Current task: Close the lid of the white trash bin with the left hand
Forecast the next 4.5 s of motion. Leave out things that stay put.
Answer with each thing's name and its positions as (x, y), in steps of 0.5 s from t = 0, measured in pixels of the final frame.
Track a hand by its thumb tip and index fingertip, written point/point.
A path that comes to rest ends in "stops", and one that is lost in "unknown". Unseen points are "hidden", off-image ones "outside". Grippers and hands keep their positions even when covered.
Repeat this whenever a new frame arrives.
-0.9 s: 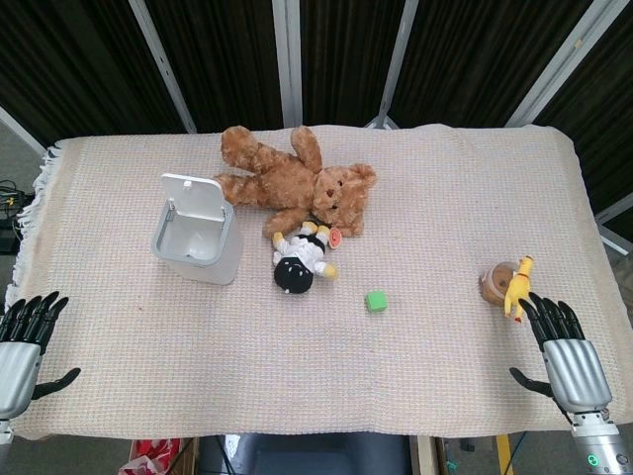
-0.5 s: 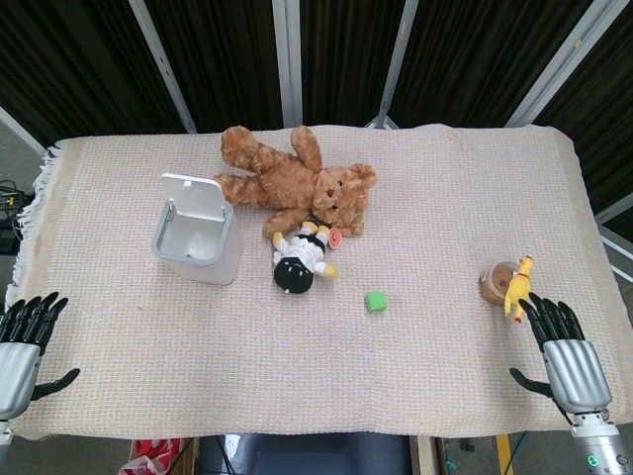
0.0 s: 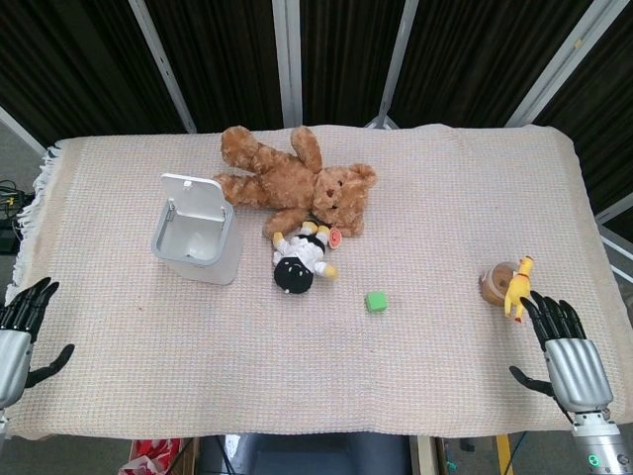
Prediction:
white trash bin lid: (194, 197) (194, 197) (194, 197) (194, 197) (195, 200) (194, 209) (192, 224) (192, 229) stops
left hand: (72, 345)/(57, 283) (89, 262)/(84, 207) (139, 208)/(144, 156) (186, 198)/(197, 164) (192, 207)/(203, 185) (176, 226)/(188, 206) (169, 250)/(182, 231) (171, 260)/(184, 242) (170, 264)/(182, 246) (157, 263)/(166, 214)

